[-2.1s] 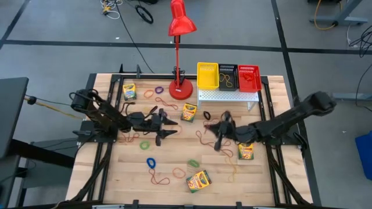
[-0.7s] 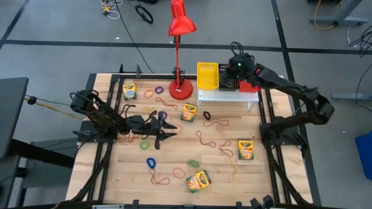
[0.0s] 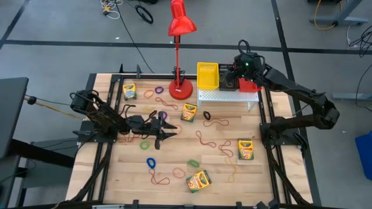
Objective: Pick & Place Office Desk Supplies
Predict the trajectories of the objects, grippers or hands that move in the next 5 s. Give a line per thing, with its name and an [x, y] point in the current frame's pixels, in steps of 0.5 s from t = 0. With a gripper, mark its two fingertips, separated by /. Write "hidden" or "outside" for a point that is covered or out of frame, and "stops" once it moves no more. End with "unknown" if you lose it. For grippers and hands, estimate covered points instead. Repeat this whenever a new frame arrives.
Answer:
robot's left gripper: [177, 128]/[177, 134] [177, 128]/[177, 134] [177, 127]/[177, 133] [177, 128]/[177, 133] [178, 128]/[178, 133] [185, 137]/[185, 139] [182, 142]/[182, 143] [173, 141]/[173, 142] [169, 140]/[169, 143] [166, 138]/[166, 144] [162, 134]/[162, 141]
robot's right gripper: [227, 67]/[233, 64] [223, 68]/[233, 62] [225, 66]/[228, 64] [218, 82]/[218, 81] [214, 115]/[214, 115] [217, 131]/[217, 131] stops

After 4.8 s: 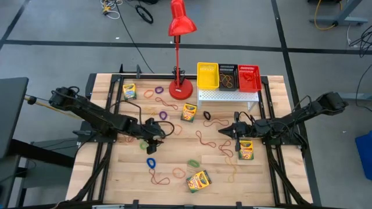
black hair tie: [159, 141] [159, 141] [159, 141] [161, 138] [169, 138] [177, 139] [187, 139] [195, 137] [193, 134] [192, 132] [188, 129]
robot's left gripper: [162, 135]/[163, 142] [162, 132]/[162, 139] [160, 133]/[161, 139] [159, 137]/[159, 137] [166, 139]/[166, 139] [171, 139]/[171, 139] [180, 138]/[180, 138] [188, 135]/[188, 135] [190, 136]/[190, 136] [186, 133]/[186, 133] [185, 131]/[185, 131]
robot's right gripper: [218, 132]/[218, 131] [218, 132]/[218, 131] [218, 132]/[218, 131] [218, 132]/[218, 131] [218, 132]/[218, 131] [218, 132]/[218, 131] [218, 131]/[218, 131] [218, 131]/[218, 130] [212, 134]/[212, 134] [202, 140]/[203, 136] [193, 137]/[195, 130]

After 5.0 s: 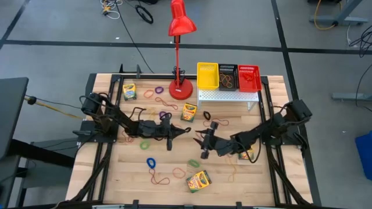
black hair tie: [188, 129] [188, 131] [188, 131] [189, 133] [190, 135] [196, 135] [212, 122] [227, 105] [238, 91] [244, 83] [243, 82]
robot's left gripper: [185, 131]/[185, 131] [186, 132]/[186, 132] [186, 132]/[186, 133] [186, 134]/[186, 134] [186, 133]/[186, 134] [180, 128]/[180, 133] [176, 125]/[176, 130] stops
robot's right gripper: [193, 137]/[195, 130] [190, 135]/[191, 131] [191, 134]/[191, 133] [191, 137]/[192, 129] [189, 134]/[189, 133] [195, 136]/[196, 135] [212, 124]/[212, 124] [233, 91]/[234, 90] [242, 75]/[243, 75] [251, 72]/[252, 72] [249, 76]/[252, 74]

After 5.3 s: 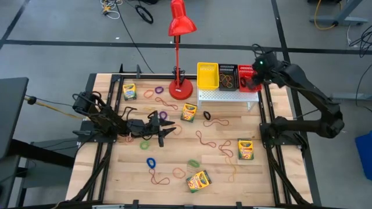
yellow and green crayon box: [246, 149] [246, 149] [246, 149] [246, 149] [246, 149] [245, 152] [244, 156] [245, 157] [241, 156] [232, 145] [223, 132]
robot's right gripper: [254, 78]/[259, 74] [249, 116]/[249, 115] [245, 135]/[246, 132] [245, 137]/[246, 130] [245, 142]/[246, 135] [244, 145]/[246, 138] [238, 151]/[238, 145] [242, 152]/[241, 147] [240, 148]/[239, 148] [238, 139]/[238, 139] [229, 128]/[229, 128]

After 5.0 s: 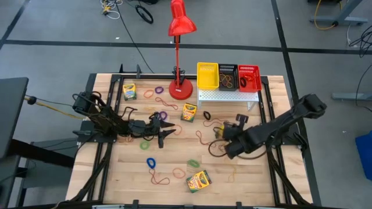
yellow and green crayon box: [223, 132] [216, 132] [212, 135] [211, 139] [210, 144] [209, 149] [209, 150] [209, 149] [209, 153] [205, 162] [203, 162]
long red rubber band: [205, 139] [205, 139] [205, 139] [205, 139] [204, 141] [202, 143] [201, 144] [201, 143] [202, 148] stops
robot's left gripper: [175, 125]/[176, 130] [178, 128]/[179, 132] [180, 128]/[181, 133] [180, 129]/[181, 133] stops
robot's right gripper: [229, 128]/[229, 128] [218, 130]/[218, 130] [213, 135]/[213, 135] [211, 143]/[211, 138] [211, 147]/[213, 136] [211, 166]/[211, 157] [211, 160]/[211, 157] [211, 156]/[211, 155] [212, 150]/[212, 149] [206, 156]/[207, 155] [205, 156]/[205, 156]

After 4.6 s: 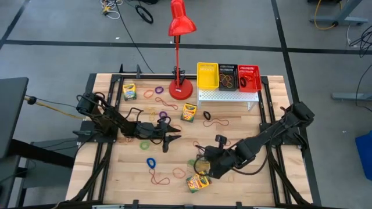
yellow and green crayon box: [204, 164] [203, 162] [203, 162] [203, 161] [202, 159] [201, 158] [200, 153] [196, 152] [194, 152] [192, 152] [191, 151]
robot's right gripper: [206, 156]/[206, 156] [205, 157]/[205, 157] [205, 158]/[205, 157] [205, 158]/[205, 157] [204, 156]/[204, 155] [204, 155]/[204, 154] [202, 151]/[203, 151] [197, 151]/[197, 151] [197, 149]/[197, 148] [194, 150]/[194, 150] [192, 151]/[192, 150]

